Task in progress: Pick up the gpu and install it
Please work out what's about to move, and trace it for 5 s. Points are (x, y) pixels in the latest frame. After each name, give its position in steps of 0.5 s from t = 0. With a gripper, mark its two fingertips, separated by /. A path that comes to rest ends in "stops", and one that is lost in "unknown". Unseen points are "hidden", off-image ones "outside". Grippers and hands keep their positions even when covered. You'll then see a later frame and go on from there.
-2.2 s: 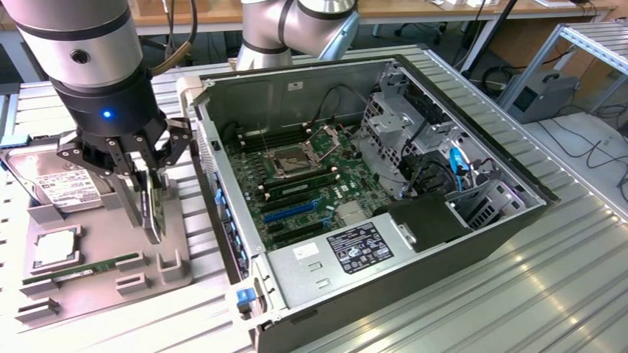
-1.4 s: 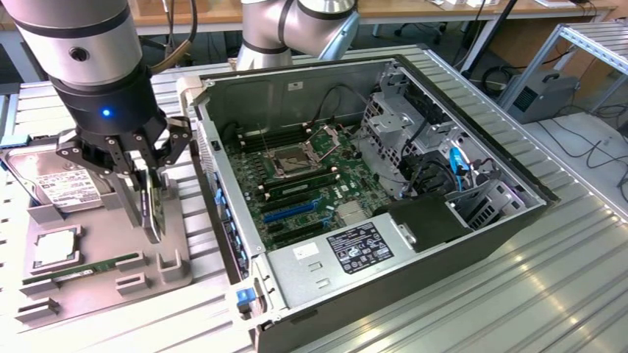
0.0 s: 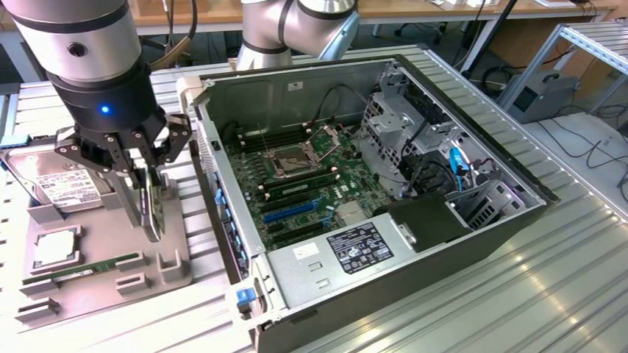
green graphics card: (152, 201) (152, 201) (152, 200) (151, 197) (150, 194) (149, 190) (147, 186) (146, 184) stops
gripper: (218, 165)/(205, 166) (218, 164)/(205, 165) (218, 164)/(205, 165) (218, 163)/(205, 164) (217, 157)/(204, 158) (217, 155)/(204, 156) (216, 150)/(203, 151) (216, 147)/(202, 148) stops

